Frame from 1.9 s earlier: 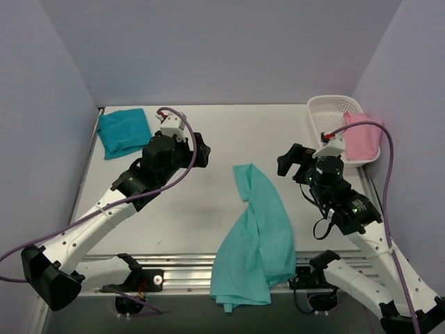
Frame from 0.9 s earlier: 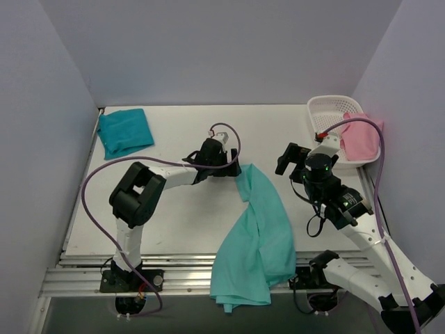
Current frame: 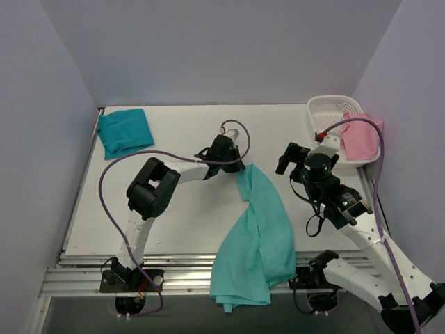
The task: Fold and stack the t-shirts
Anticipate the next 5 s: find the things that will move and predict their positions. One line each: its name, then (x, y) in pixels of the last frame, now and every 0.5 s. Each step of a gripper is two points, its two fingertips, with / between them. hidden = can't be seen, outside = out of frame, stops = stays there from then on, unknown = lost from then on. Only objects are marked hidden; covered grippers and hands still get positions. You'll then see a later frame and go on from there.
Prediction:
mint green t-shirt: (254, 245) (234, 204) (221, 174) (222, 172) stops
robot's left gripper: (244, 167)/(244, 167) (227, 122)/(227, 122) (199, 109)/(199, 109) (199, 131)/(199, 131) (200, 129)/(200, 129) stops
robot's right gripper: (280, 158)/(308, 165) (250, 171)/(277, 171) (211, 200)/(236, 194) (208, 199)/(233, 194) (219, 192)/(244, 190) (212, 198)/(236, 195) (216, 192)/(240, 190) (221, 186)/(245, 185) (217, 191)/(241, 189) (220, 187)/(244, 186) (222, 187)/(246, 187)

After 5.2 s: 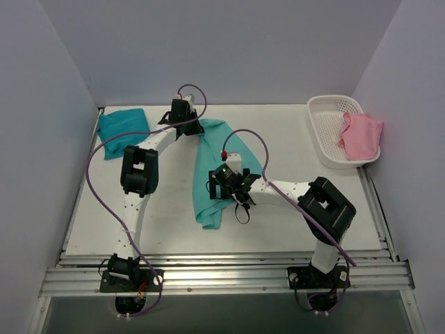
mint green t-shirt: (222, 172) (222, 173) (222, 173) (222, 173) (223, 173) (224, 173) (225, 173) (225, 173) (225, 173) (232, 174) (246, 162)
robot's left gripper: (203, 131)/(203, 131) (204, 132)/(204, 132) (204, 132)/(204, 132) (204, 132)/(204, 132) (204, 132)/(204, 132) (204, 132)/(204, 132) (204, 132)/(204, 132) (204, 132)/(204, 132) (204, 132)/(204, 132) (202, 104)/(202, 104) (153, 90)/(153, 90)
robot's right gripper: (215, 192)/(239, 190) (218, 195)/(240, 194) (219, 192)/(235, 191) (218, 193)/(231, 192) (226, 193)/(237, 193) (229, 192)/(237, 192) (233, 193)/(239, 193) (233, 194)/(238, 194) (235, 194)/(237, 194) (253, 158)/(255, 158) (341, 152)/(342, 153)

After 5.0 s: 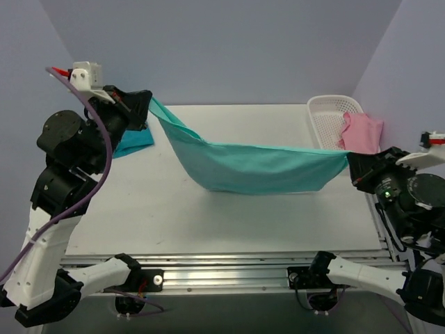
mint green t-shirt: (247, 161) (259, 181) (205, 199) (214, 203) (226, 196) (225, 196) (225, 196) (226, 193) (229, 187) (241, 173) (245, 170)
robot's left gripper: (151, 91)/(151, 91) (101, 118)/(101, 118) (97, 97)/(97, 97) (168, 113)/(168, 113) (181, 123)/(181, 123) (165, 99)/(182, 92) (167, 102)/(170, 100) (183, 137)/(183, 137) (186, 135)/(186, 135) (170, 117)/(176, 114) (164, 87)/(180, 82)
robot's right gripper: (346, 152)/(348, 153) (393, 154)/(394, 154) (342, 137)/(343, 137) (295, 145)/(297, 146) (283, 139)/(284, 139) (282, 109)/(302, 119) (277, 119)/(278, 120) (274, 146)/(275, 146) (273, 136)/(274, 136) (276, 116)/(292, 127) (271, 105)/(293, 116)

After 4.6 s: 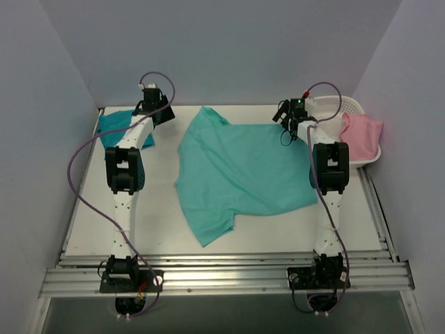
robot's left gripper: (162, 120)/(173, 115) (180, 96)/(196, 93) (201, 144)/(210, 142) (185, 133)/(194, 131) (180, 131)/(188, 129) (215, 146)/(222, 145) (223, 130)/(230, 128) (204, 145)/(211, 143) (197, 172)/(206, 171) (200, 196)/(208, 195) (206, 171)/(213, 169)
robot's right gripper: (277, 119)/(294, 130) (264, 115)/(287, 125) (262, 145)/(266, 147) (245, 167)/(268, 172) (281, 170)/(306, 182) (271, 191)/(293, 203) (263, 187)/(285, 198) (259, 184)/(282, 194) (260, 180)/(283, 189) (261, 184)/(283, 192) (261, 184)/(284, 193)

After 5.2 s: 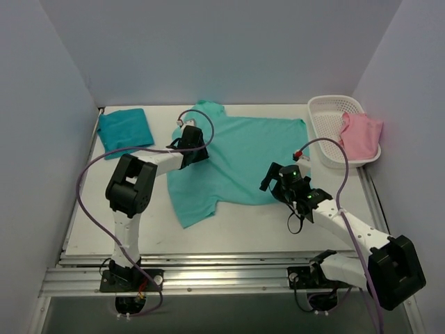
mint green t-shirt: (235, 159) (227, 155) (227, 155) (227, 155) (226, 155) (219, 150) stops
robot's left gripper: (200, 157)/(206, 155) (190, 144)/(197, 141) (179, 121)/(188, 118) (180, 147)/(190, 144) (181, 154)/(191, 152) (188, 155)/(197, 153) (192, 156)/(201, 154) (196, 157)/(205, 156) stops
robot's right gripper: (263, 182)/(285, 192) (269, 182)/(292, 193) (268, 199)/(289, 211) (262, 186)/(276, 195) (264, 188)/(265, 189) (241, 126)/(261, 138) (250, 131)/(271, 142) (268, 144)/(274, 147) (264, 147)/(270, 150) (263, 140)/(270, 143) (264, 143)/(265, 143)

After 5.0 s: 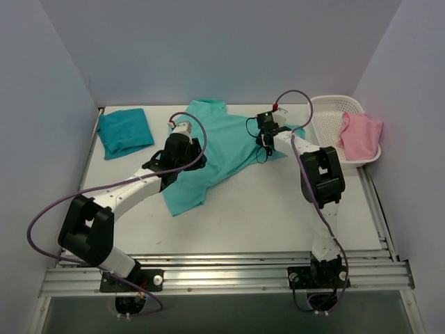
mint green t-shirt: (219, 150) (220, 150) (227, 156) (231, 162) (235, 167) (235, 167) (232, 164) (233, 163) stops
pink t-shirt: (361, 136) (361, 136) (361, 136) (361, 136) (361, 136) (361, 136) (361, 136) (358, 133) (355, 131) (352, 129) (352, 129)
robot's left gripper: (197, 160)/(206, 159) (196, 160)/(205, 159) (200, 161)/(208, 160) (203, 161)/(212, 160) (197, 163)/(207, 162) (195, 145)/(203, 144) (179, 141)/(186, 138) (175, 147)/(182, 144) (176, 143)/(184, 139) (172, 131)/(182, 127) (193, 182)/(202, 180)
robot's right gripper: (264, 143)/(265, 143) (272, 142)/(273, 142) (287, 165)/(288, 166) (284, 176)/(306, 189) (271, 191)/(287, 199) (274, 184)/(275, 184) (282, 175)/(283, 176) (291, 166)/(292, 167) (286, 149)/(294, 158) (285, 151)/(297, 159) (293, 187)/(294, 188)

